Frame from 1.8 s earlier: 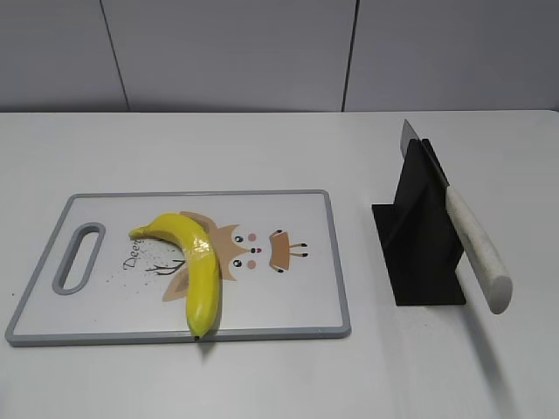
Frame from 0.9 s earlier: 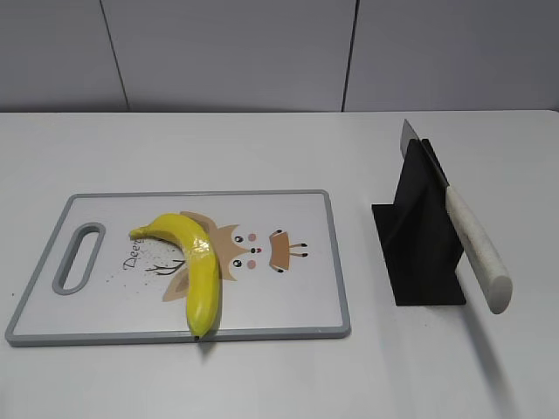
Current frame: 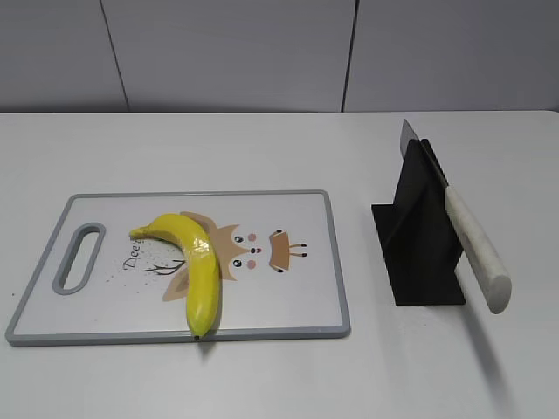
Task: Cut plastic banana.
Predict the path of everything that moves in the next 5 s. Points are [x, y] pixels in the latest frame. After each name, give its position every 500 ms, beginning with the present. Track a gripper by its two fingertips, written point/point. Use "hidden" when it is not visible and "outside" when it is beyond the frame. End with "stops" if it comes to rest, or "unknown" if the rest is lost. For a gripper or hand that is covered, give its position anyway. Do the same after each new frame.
robot's right gripper: outside outside outside outside outside outside outside [530, 194]/outside [468, 241]/[532, 245] [440, 256]/[497, 261] [439, 276]/[494, 280]

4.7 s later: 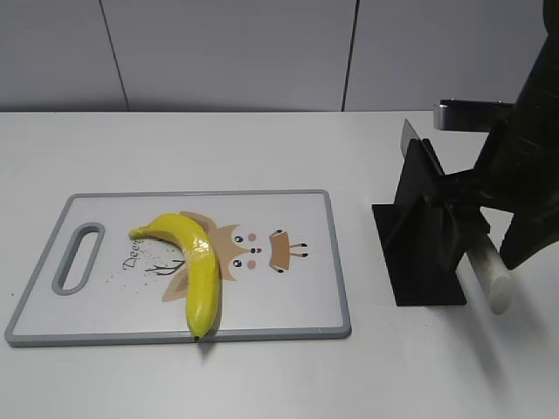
white-handled kitchen knife: [455, 209] [456, 207] [457, 205] [470, 183] [487, 133] [442, 100] [338, 121] [269, 147] [232, 176] [216, 183] [214, 180]
robot's left gripper: outside outside outside outside outside outside outside [40, 58]/[51, 109] [131, 143]/[128, 185] [145, 160]/[141, 200] [144, 187]/[143, 199]
robot's right gripper: [444, 265]/[501, 267] [442, 278]/[489, 282] [448, 280]/[468, 282] [456, 253]/[476, 256] [483, 215]/[504, 219] [485, 151]/[502, 147] [408, 160]/[417, 149] [349, 185]/[347, 172] [312, 188]/[310, 176] [303, 190]/[301, 178] [300, 190]/[297, 178]

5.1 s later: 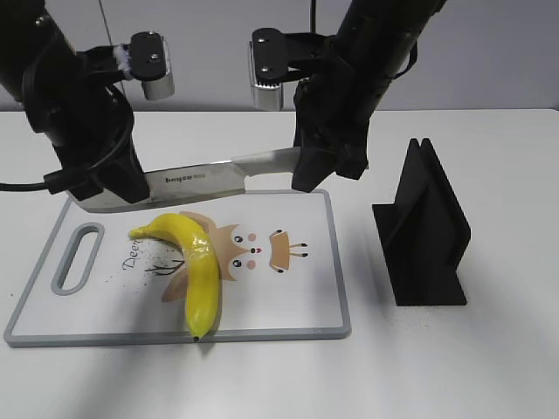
white-handled kitchen knife: [214, 179] [220, 205] [225, 230] [227, 217] [224, 166] [247, 179] [266, 160] [298, 80] [353, 70] [414, 103] [462, 124]
robot's left gripper: [141, 192]/[141, 194] [148, 215]/[148, 215] [164, 244]/[164, 244] [161, 234]/[161, 234] [136, 169]/[136, 170] [138, 144]/[141, 177] [108, 80]/[139, 123] outside/[4, 102] outside outside outside
robot's right gripper: [298, 187]/[296, 175] [297, 212]/[295, 201] [305, 242]/[304, 231] [308, 227]/[307, 216] [310, 172]/[308, 159] [325, 179]/[323, 167] [337, 173]/[338, 162] [334, 89]/[346, 81] [334, 77]/[352, 77] [449, 152]/[471, 152] [507, 189]/[531, 190]

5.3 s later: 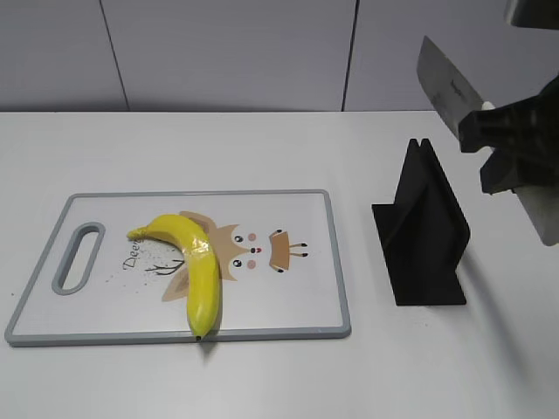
white-handled kitchen knife: [489, 136] [476, 138] [464, 162] [463, 196] [457, 200] [452, 202] stops
robot's right gripper: [489, 184]/[512, 185] [476, 182]/[498, 183] [459, 199]/[479, 199] [462, 240]/[483, 241] [455, 233]/[475, 234] [431, 229]/[497, 230] [462, 185]/[526, 165] outside outside outside outside

